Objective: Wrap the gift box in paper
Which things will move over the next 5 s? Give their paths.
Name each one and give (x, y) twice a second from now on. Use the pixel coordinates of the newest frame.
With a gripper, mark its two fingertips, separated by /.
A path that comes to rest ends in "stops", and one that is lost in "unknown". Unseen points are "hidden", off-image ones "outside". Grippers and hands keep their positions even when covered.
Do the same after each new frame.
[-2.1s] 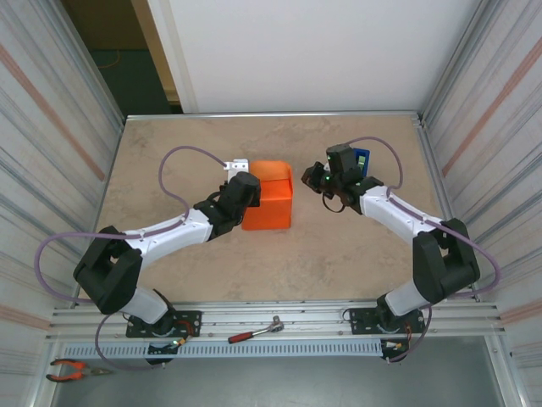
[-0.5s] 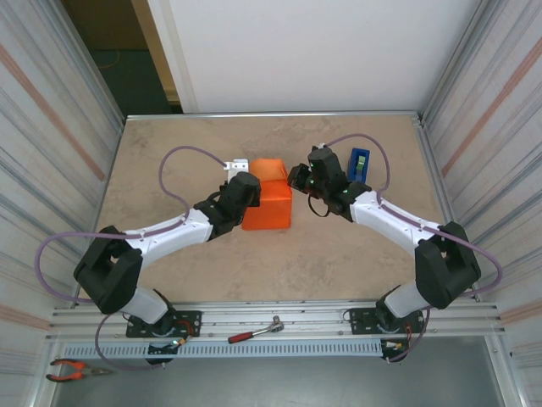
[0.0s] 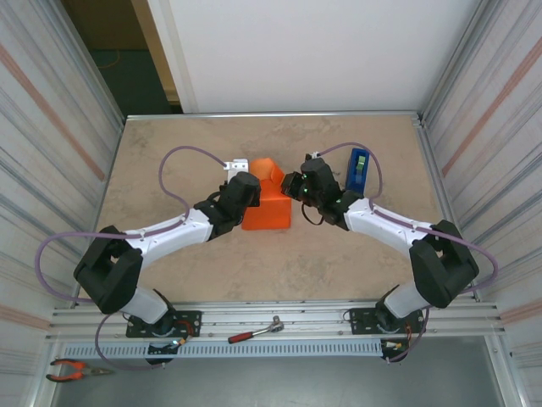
robot's left gripper: (240, 182)/(253, 182) (240, 182)/(253, 182) (227, 163)/(244, 161) (221, 177)/(221, 176) (234, 182)/(235, 182) (237, 181)/(238, 181) (251, 186)/(251, 186) (251, 186)/(258, 186) (251, 184)/(263, 184) (253, 185)/(266, 187) (253, 187)/(266, 189)
robot's right gripper: (285, 180)/(285, 180) (283, 182)/(283, 182) (280, 186)/(280, 186) (280, 186)/(280, 186) (280, 186)/(280, 186) (280, 185)/(280, 185) (280, 186)/(280, 186) (280, 187)/(280, 187) stops

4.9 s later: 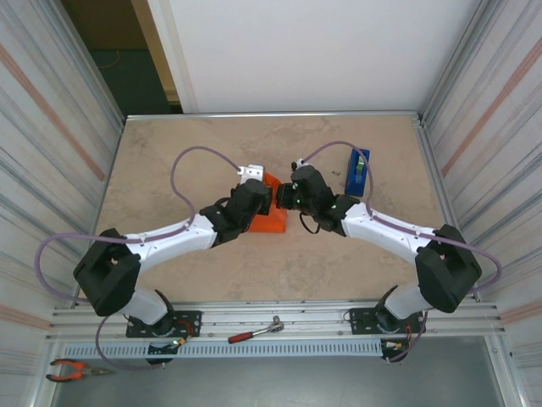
gift box in orange wrapping paper: (261, 203) (261, 203) (262, 204) (262, 206) (261, 209) (261, 211) (259, 212) stops
robot's left gripper: (253, 187)/(266, 189) (252, 187)/(266, 189) (253, 186)/(266, 188) (253, 187)/(266, 189) (252, 188)/(265, 190) (252, 189)/(266, 191) (250, 194)/(263, 196) (250, 194)/(261, 195) (250, 194)/(260, 195) (245, 192)/(258, 194) (235, 151)/(245, 151)
robot's right gripper: (280, 190)/(280, 190) (296, 182)/(296, 182) (280, 167)/(280, 167) (264, 179)/(264, 179) (269, 183)/(269, 183) (272, 185)/(272, 185) (270, 187)/(270, 187) (273, 189)/(273, 189) stops

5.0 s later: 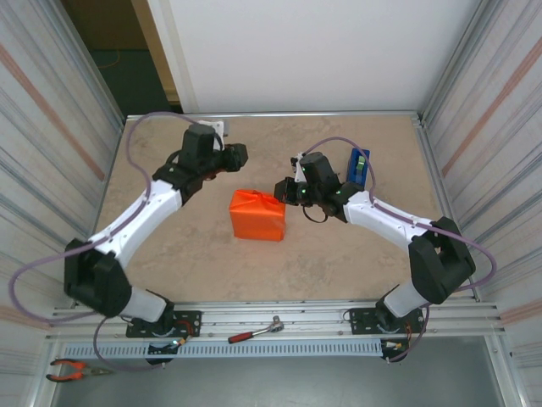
robot's left gripper: (235, 151)/(245, 151) (263, 169)/(263, 169) (266, 190)/(267, 190) (264, 200)/(264, 200) (260, 207)/(260, 207) (259, 212)/(260, 212) (260, 212)/(260, 212) (249, 187)/(250, 187) (254, 188)/(255, 188) (259, 203)/(259, 203) (257, 211)/(258, 211)
robot's right gripper: (274, 193)/(274, 193) (274, 193)/(274, 193) (275, 193)/(275, 193) (275, 193)/(275, 193) (275, 193)/(275, 193) (274, 193)/(274, 193) (267, 204)/(267, 204) (268, 201)/(268, 201) (271, 199)/(271, 199) stops

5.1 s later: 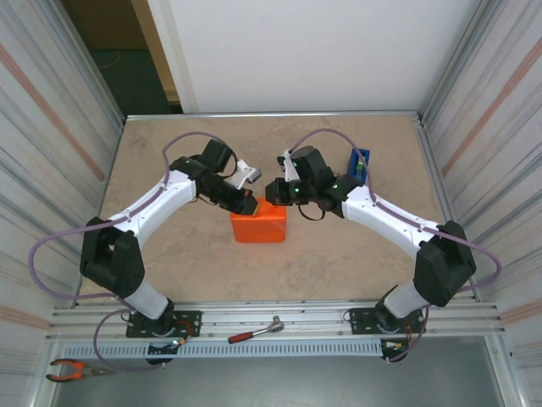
robot's right gripper: (265, 194)/(265, 194) (265, 210)/(265, 210) (266, 209)/(266, 209) (265, 209)/(265, 209) (285, 173)/(300, 177) (363, 162)/(376, 176) (362, 172)/(368, 181) (359, 171)/(364, 178) (359, 171)/(361, 175) stops

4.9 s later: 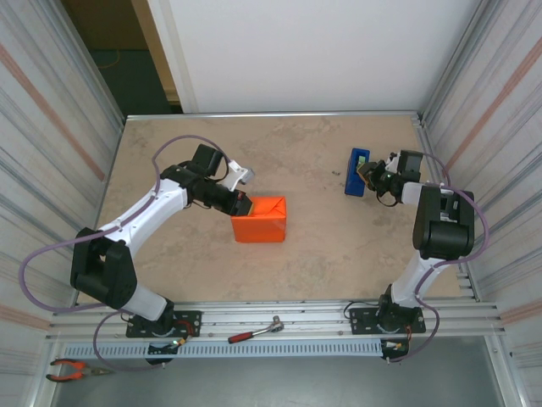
strip of clear tape: (358, 174) (358, 174) (358, 173) (357, 173) (357, 176) (357, 184) (357, 188) (354, 193) (324, 197) (288, 200) (262, 209)
robot's right gripper: (358, 170)/(360, 174) (359, 170)/(360, 174) (361, 174)/(361, 174) (356, 171)/(356, 171) (358, 171)/(358, 171) (357, 186)/(357, 186) (357, 192)/(357, 192) (354, 190)/(354, 190) (341, 191)/(341, 191) (287, 185)/(287, 185) (263, 203)/(263, 203)

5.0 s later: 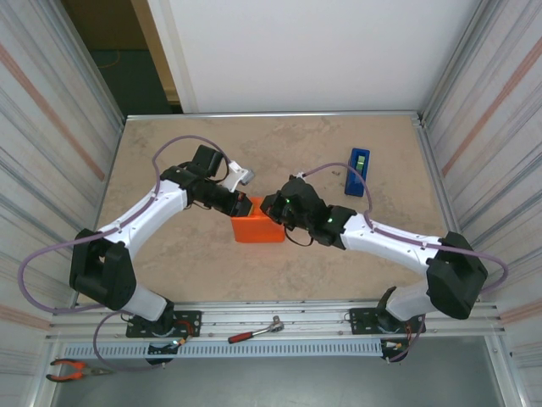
robot's left gripper: (253, 211)/(253, 211) (253, 211)/(253, 211) (253, 211)/(253, 211) (253, 211)/(253, 211) (253, 212)/(253, 212) (245, 202)/(245, 202) (255, 196)/(256, 196) (259, 200)/(259, 200) (256, 202)/(256, 202) (251, 205)/(251, 205) (251, 209)/(251, 209)

